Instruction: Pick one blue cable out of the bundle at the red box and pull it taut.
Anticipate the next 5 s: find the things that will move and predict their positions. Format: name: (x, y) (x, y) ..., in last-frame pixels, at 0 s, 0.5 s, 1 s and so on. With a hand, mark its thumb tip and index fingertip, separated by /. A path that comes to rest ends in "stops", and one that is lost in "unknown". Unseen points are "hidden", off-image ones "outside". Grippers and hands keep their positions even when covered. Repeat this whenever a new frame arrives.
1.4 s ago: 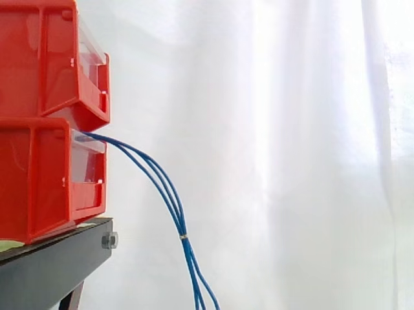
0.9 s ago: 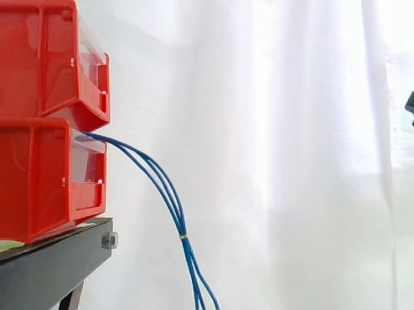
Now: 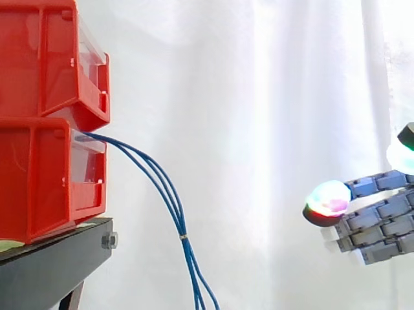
five-fingered robot hand: (400, 156)/(325, 200) (344, 184)/(267, 229) (288, 211)/(209, 259) (232, 238)/(151, 289) (225, 249)/(149, 292) (219, 259)/(146, 295) (220, 247)/(145, 285) (225, 245)/(158, 276) (218, 225)/(156, 255) (215, 222)/(155, 251) (210, 225)/(158, 247)

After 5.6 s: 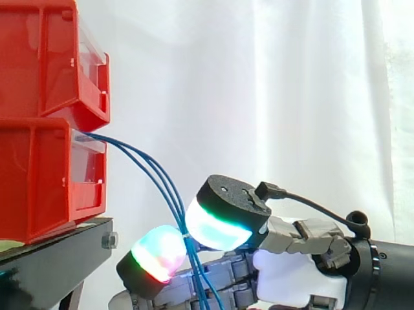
blue cable: (179, 196) (179, 199) (183, 197) (183, 199) (185, 198) (186, 196) (185, 196) (187, 196) (187, 197) (186, 200) (185, 202)
blue cable: (174, 198) (176, 200) (179, 198) (180, 198) (181, 197) (182, 197) (181, 197) (182, 196) (182, 197) (182, 199) (182, 202)
blue cable: (169, 201) (170, 203) (173, 201) (176, 201) (178, 201) (178, 201) (178, 201) (180, 200) (181, 201) stops
five-fingered robot hand: (210, 229)/(162, 249) (209, 251)/(171, 265) (206, 231)/(169, 247) (205, 225)/(172, 242) (209, 218)/(175, 244) (210, 218)/(177, 249) (210, 222)/(179, 252) (210, 219)/(180, 247) (211, 219)/(181, 248) (211, 225)/(183, 255) (212, 231)/(184, 262)

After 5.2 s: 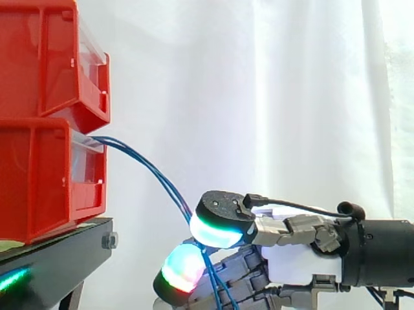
blue cable: (185, 203) (204, 201) (223, 199) (240, 196) (256, 195) (265, 195) (269, 196) (272, 192) (274, 187) (275, 183) (276, 182)
blue cable: (182, 203) (198, 199) (215, 195) (228, 190) (239, 183) (245, 181) (248, 181) (252, 178) (255, 174) (250, 168) (247, 164)
blue cable: (179, 205) (196, 199) (214, 194) (227, 189) (239, 183) (245, 181) (249, 182) (251, 178) (253, 174) (254, 171) (255, 170)
five-fingered robot hand: (212, 234)/(185, 265) (218, 213)/(194, 239) (223, 191)/(202, 214) (231, 178)/(211, 199) (241, 169)/(220, 191) (249, 168)/(228, 190) (257, 171)/(235, 194) (253, 162)/(235, 188) (248, 152)/(235, 182) (248, 150)/(234, 179) (256, 149)/(234, 176)

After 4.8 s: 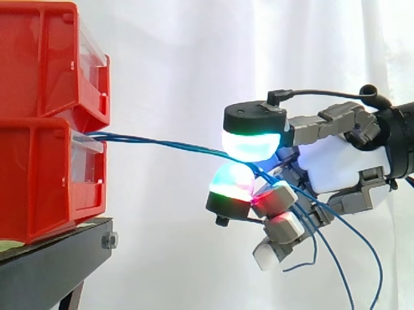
blue cable: (276, 181) (276, 183) (275, 183) (278, 182) (279, 180) (277, 178) (279, 177) (283, 178) (287, 179) (292, 176) (289, 179)
blue cable: (242, 161) (255, 168) (250, 165) (253, 166) (251, 163) (255, 163) (259, 164) (258, 162) (257, 161) (257, 162) (258, 165)
blue cable: (255, 170) (256, 170) (254, 169) (254, 170) (252, 168) (255, 164) (259, 165) (257, 163) (256, 161) (255, 162) (255, 165)
five-fingered robot hand: (250, 149)/(234, 177) (266, 148)/(234, 176) (244, 143)/(234, 176) (253, 151)/(233, 175) (254, 143)/(233, 172) (244, 129)/(234, 171) (246, 143)/(235, 171) (244, 141)/(235, 170) (241, 138)/(235, 170) (241, 140)/(235, 170) (245, 145)/(238, 174)

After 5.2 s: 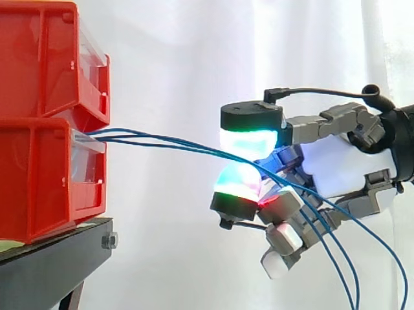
blue cable: (286, 182) (279, 183) (280, 185) (279, 179) (278, 175) (277, 174) (270, 166) (276, 171) (277, 173) (271, 171) (257, 159)
blue cable: (259, 167) (258, 168) (258, 170) (255, 164) (253, 158) (256, 158) (261, 162) (261, 166) (239, 178) (161, 206) (177, 203)
blue cable: (255, 166) (256, 167) (256, 170) (250, 172) (246, 173) (247, 174) (250, 172) (246, 173) (186, 202) (160, 204) (159, 211)
five-fingered robot hand: (247, 147)/(239, 177) (250, 141)/(240, 178) (254, 154)/(243, 183) (262, 153)/(241, 175) (265, 150)/(240, 169) (251, 138)/(240, 169) (253, 142)/(241, 170) (259, 145)/(242, 171) (273, 152)/(242, 169) (255, 131)/(243, 171) (252, 143)/(245, 172)

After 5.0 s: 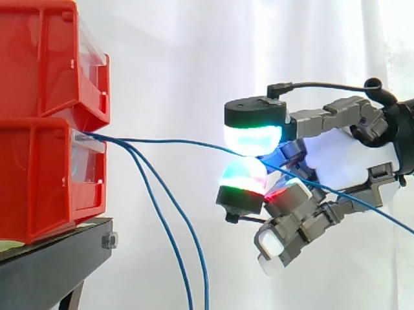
blue cable: (257, 159) (279, 172) (279, 171) (279, 171) (279, 170) (289, 167) (297, 165) (297, 149) (296, 146) (294, 143) (293, 141)
five-fingered robot hand: (252, 143)/(245, 172) (250, 135)/(245, 169) (250, 135)/(244, 169) (249, 135)/(244, 168) (249, 134)/(243, 167) (250, 136)/(243, 165) (252, 135)/(247, 162) (266, 127)/(259, 152) (266, 123)/(259, 149) (266, 120)/(259, 146) (266, 117)/(259, 143)

